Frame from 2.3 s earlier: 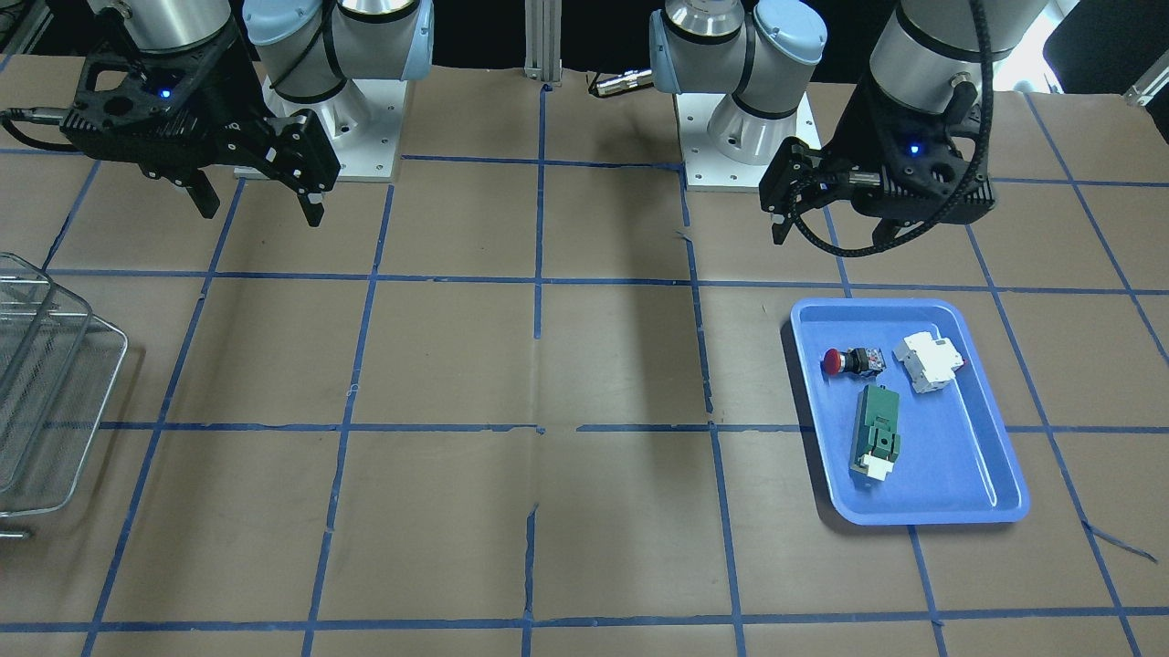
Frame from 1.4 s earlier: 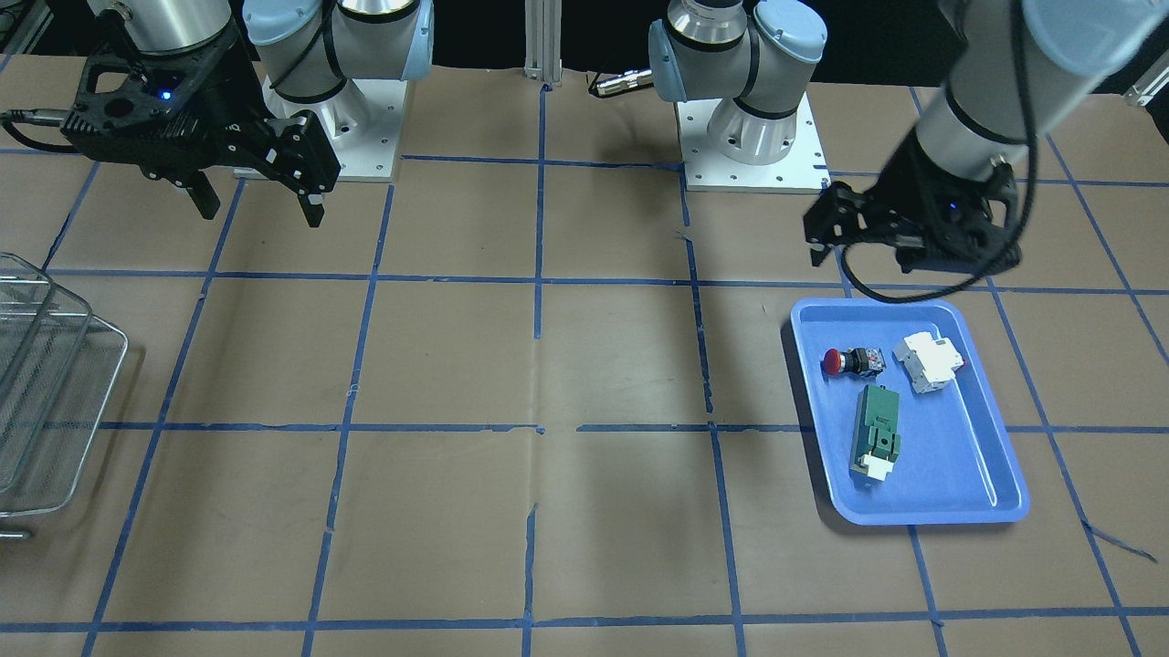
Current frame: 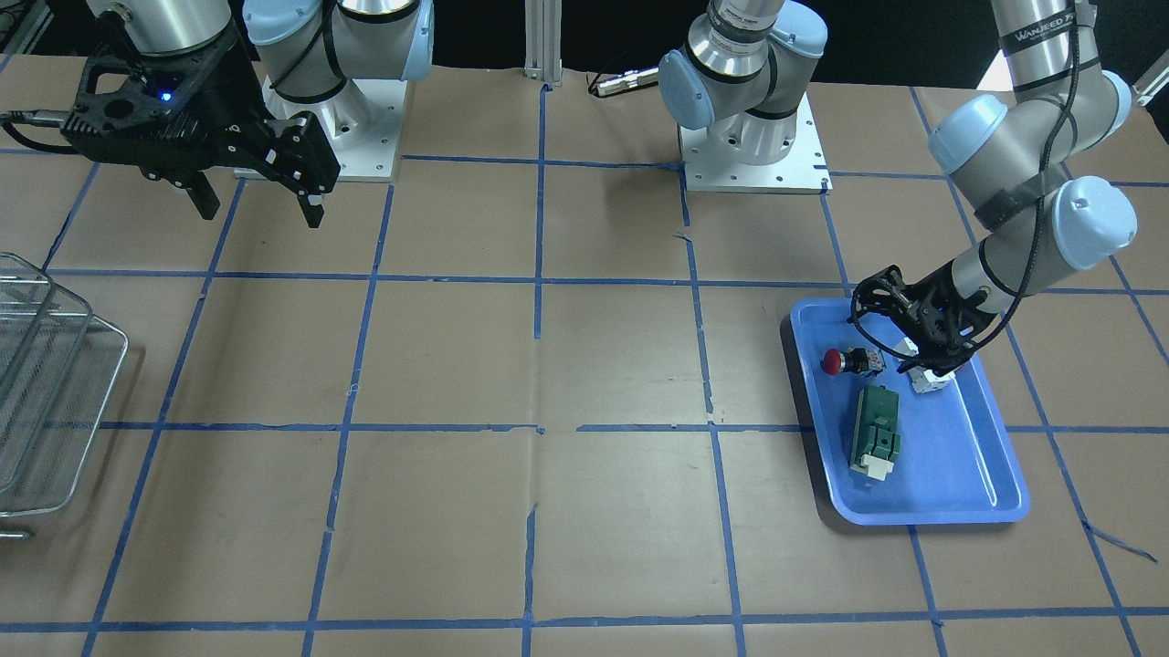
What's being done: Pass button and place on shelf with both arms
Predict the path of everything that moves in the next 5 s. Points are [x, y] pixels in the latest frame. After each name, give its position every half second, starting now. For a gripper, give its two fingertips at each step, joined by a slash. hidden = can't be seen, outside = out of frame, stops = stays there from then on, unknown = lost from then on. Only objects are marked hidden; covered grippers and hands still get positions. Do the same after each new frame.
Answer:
red-capped push button: [853, 361] [853, 361] [853, 361] [853, 361] [853, 361] [853, 361] [853, 361] [853, 361] [856, 361] [864, 360] [829, 330]
robot's left gripper: [896, 368]/[850, 322] [888, 383]/[853, 330] [895, 380]/[866, 325] [885, 381]/[859, 326] [875, 388]/[851, 333] [877, 387]/[853, 333] [880, 383]/[855, 329] [875, 380]/[851, 327] [869, 377]/[851, 338] [875, 372]/[863, 348] [875, 352]/[862, 325]
robot's right gripper: [313, 221]/[217, 213] [313, 221]/[218, 213] [313, 221]/[218, 213] [308, 221]/[213, 213] [308, 223]/[212, 215] [325, 222]/[233, 218] [294, 228]/[208, 228] [220, 210]/[145, 226] [285, 184]/[235, 216] [389, 157]/[341, 207] [412, 139]/[369, 198]

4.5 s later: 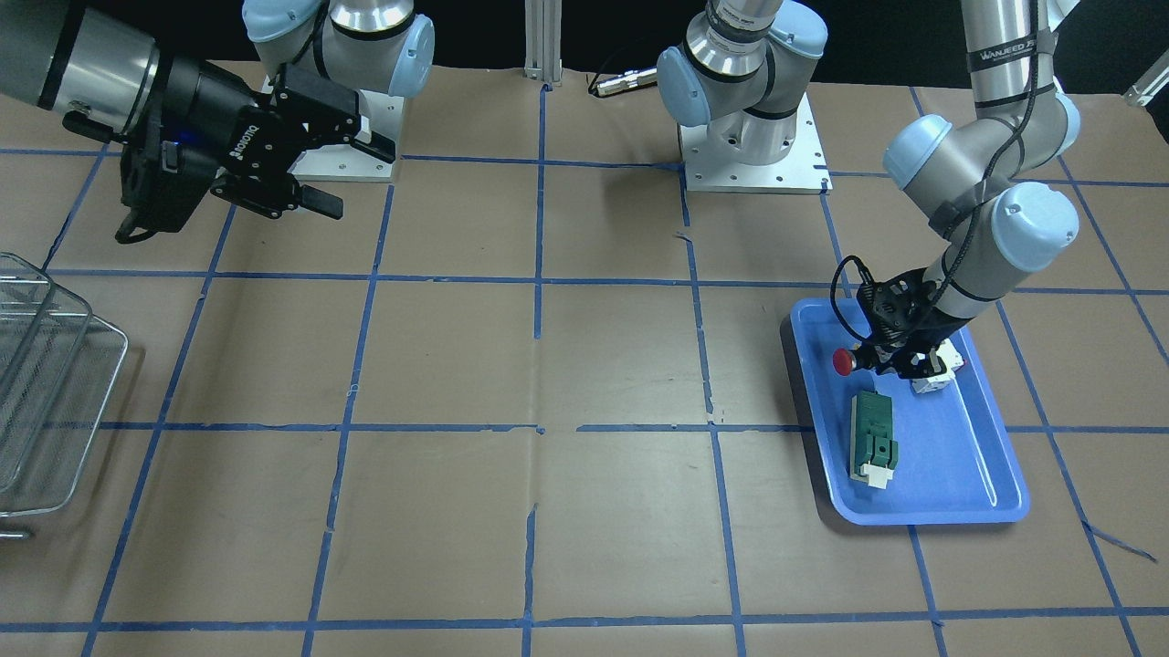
red-capped push button: [864, 360] [827, 328] [773, 295] [678, 256] [582, 218] [530, 197] [527, 197] [520, 194] [514, 192] [513, 193] [492, 197]
robot's left gripper: [877, 371]/[865, 347] [872, 350]/[859, 323] [712, 290]/[706, 260] [596, 233]/[591, 204] [570, 227]/[562, 197] [550, 228]/[542, 197] [549, 227]/[541, 197] [543, 221]/[536, 190] [539, 218]/[532, 187] [542, 222]/[530, 181] [555, 223]/[535, 163]
robot's right gripper: [390, 156]/[342, 207] [413, 137]/[371, 198] [418, 130]/[377, 186] [408, 143]/[369, 191] [405, 162]/[368, 202] [472, 167]/[431, 203] [506, 162]/[463, 202] [508, 173]/[468, 211] [512, 173]/[490, 194] [512, 174]/[491, 193] [494, 182]/[472, 200]

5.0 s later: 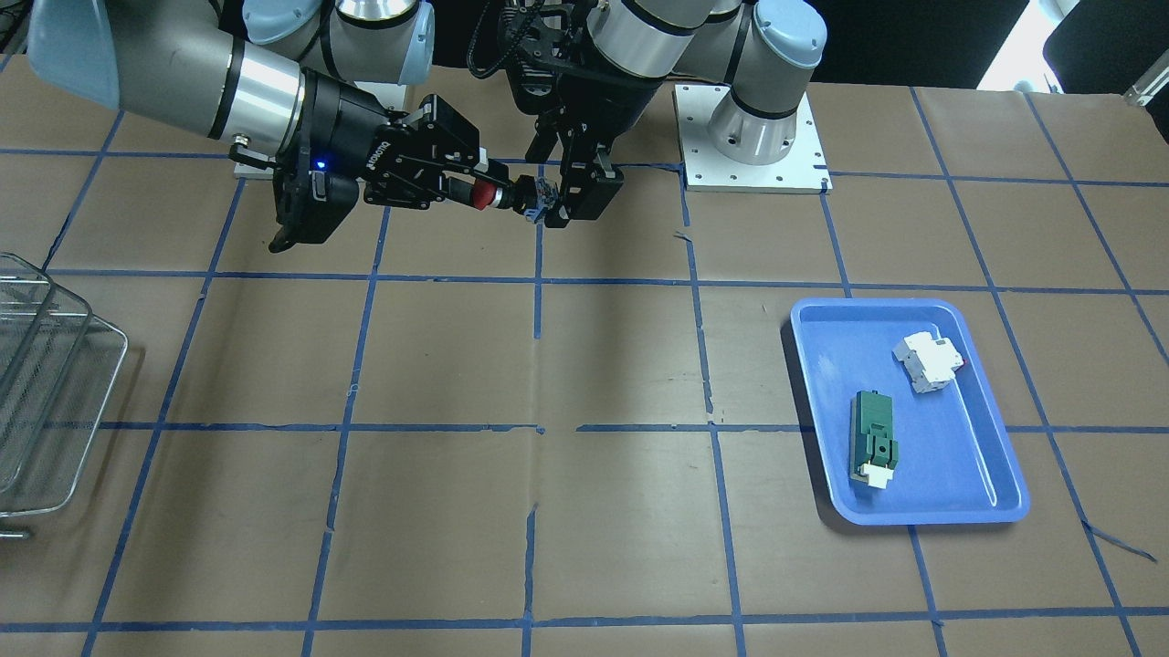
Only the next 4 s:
red-capped push button: [511, 193] [302, 230] [94, 266] hidden hidden hidden hidden hidden hidden
robot's left gripper: [552, 224]/[533, 164] [648, 237]/[609, 176] [778, 251]/[709, 211] [796, 240]/[714, 227] [836, 252]/[752, 247] [854, 252]/[768, 249] [858, 250]/[772, 248] [861, 248]/[775, 246] [857, 237]/[768, 233]
robot's right gripper: [499, 180]/[477, 199] [363, 227]/[331, 239] [127, 260]/[85, 259] outside outside outside outside [189, 242]/[85, 243] [306, 225]/[207, 234]

